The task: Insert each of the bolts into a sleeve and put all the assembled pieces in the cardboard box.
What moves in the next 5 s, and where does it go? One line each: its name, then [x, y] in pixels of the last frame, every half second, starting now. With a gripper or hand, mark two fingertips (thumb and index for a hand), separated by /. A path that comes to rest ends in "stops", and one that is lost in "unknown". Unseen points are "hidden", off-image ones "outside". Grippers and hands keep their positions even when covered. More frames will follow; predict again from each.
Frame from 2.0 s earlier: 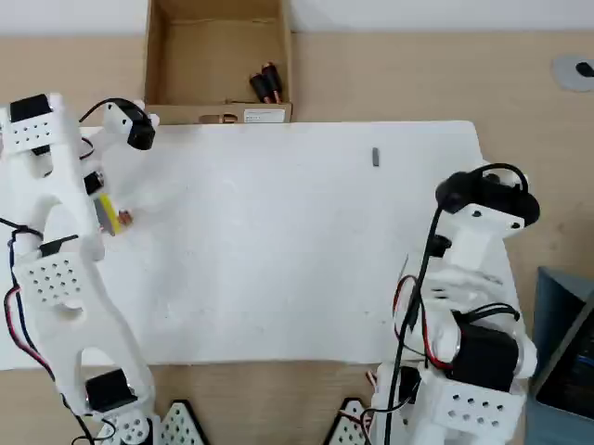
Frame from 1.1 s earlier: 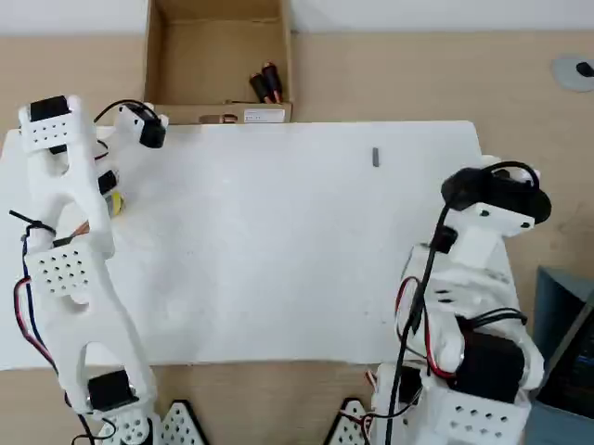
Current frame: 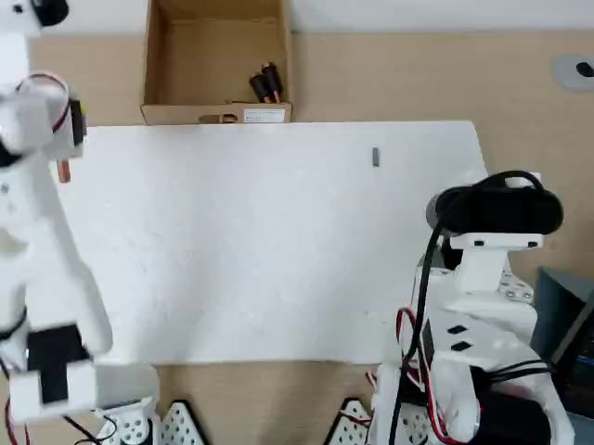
copper bolt: [61, 154] [94, 193] [115, 221] [157, 225] [203, 227] [226, 235] [239, 242] [250, 251] [250, 248] [253, 247] [257, 249]
black sleeve: hidden hidden hidden [289, 255] [280, 260] [270, 265] [265, 268] [267, 267] [267, 267] [271, 263] [271, 263]
left gripper: [61, 117]/[79, 113] [78, 179]/[97, 174] [90, 215]/[108, 202] [129, 219]/[148, 204] [174, 216]/[196, 204] [199, 221]/[221, 212] [216, 227]/[237, 220] [231, 236]/[254, 234] [230, 232]/[253, 231] [234, 231]/[257, 230] [238, 232]/[262, 233]
right gripper: [437, 210]/[457, 209] [411, 206]/[430, 202] [352, 243]/[369, 234] [301, 264]/[316, 252] [274, 269]/[288, 256] [265, 273]/[279, 259] [261, 275]/[275, 260] [261, 275]/[275, 260] [260, 275]/[274, 260] [265, 272]/[279, 257] [265, 271]/[279, 256]

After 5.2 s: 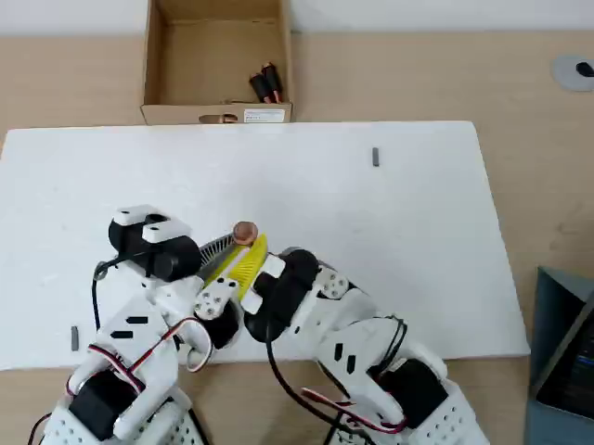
copper bolt: [258, 249] [253, 242] [251, 241] [247, 239] [242, 235] [241, 237] [245, 247] [249, 257] [264, 267] [265, 266] [292, 248]
black sleeve: [271, 262] [271, 260] [270, 260] [269, 260] [266, 259] [264, 259] [261, 260] [259, 262] [262, 264] [263, 263] [290, 244]
left gripper: [239, 233]/[264, 234] [236, 227]/[259, 225] [232, 227]/[256, 223] [228, 226]/[252, 220] [222, 224]/[246, 217] [221, 226]/[245, 218] [226, 236]/[250, 229] [230, 247]/[255, 239] [240, 248]/[281, 251] [210, 225]/[239, 226] [179, 247]/[199, 247]
right gripper: [265, 271]/[278, 256] [265, 269]/[279, 254] [265, 269]/[279, 254] [263, 269]/[277, 254] [261, 268]/[275, 253] [259, 267]/[272, 252] [257, 269]/[270, 252] [254, 270]/[267, 253] [256, 270]/[268, 251] [256, 270]/[268, 252] [284, 252]/[298, 237]

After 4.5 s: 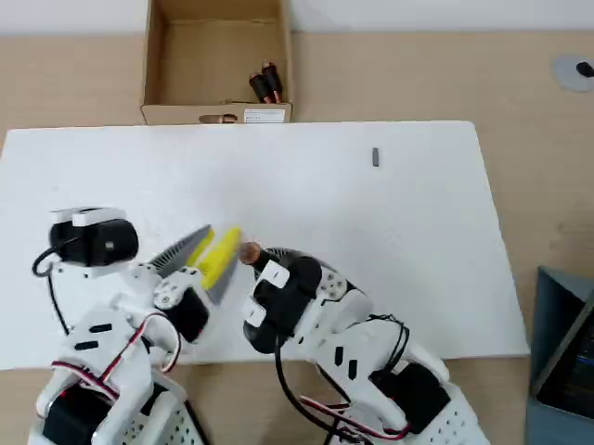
copper bolt: [265, 266] [292, 248] [319, 229] hidden hidden hidden hidden hidden [248, 93] stops
black sleeve: [263, 263] [290, 244] [317, 225] hidden hidden hidden hidden hidden [242, 89] stops
left gripper: [210, 225]/[239, 226] [179, 247]/[199, 247] [148, 268]/[159, 268] stops
right gripper: [256, 270]/[268, 252] [284, 252]/[298, 237] [311, 234]/[328, 222] [282, 174]/[298, 163] [253, 114]/[268, 104] [230, 69]/[245, 59] [233, 78]/[249, 62] [233, 75]/[253, 47] [240, 55]/[264, 32] [314, 41]/[342, 21] [400, 69]/[431, 58]

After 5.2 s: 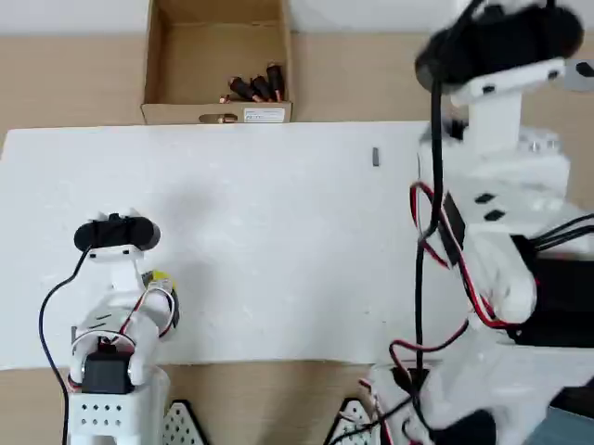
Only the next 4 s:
right gripper: [434, 83]/[466, 77] [399, 186]/[425, 181] [376, 233]/[394, 229] [374, 257]/[389, 254] [375, 263]/[388, 260] stops
hand on the right: outside outside outside outside outside outside [557, 438]/[582, 388] [558, 440]/[580, 381] [559, 442]/[577, 375]

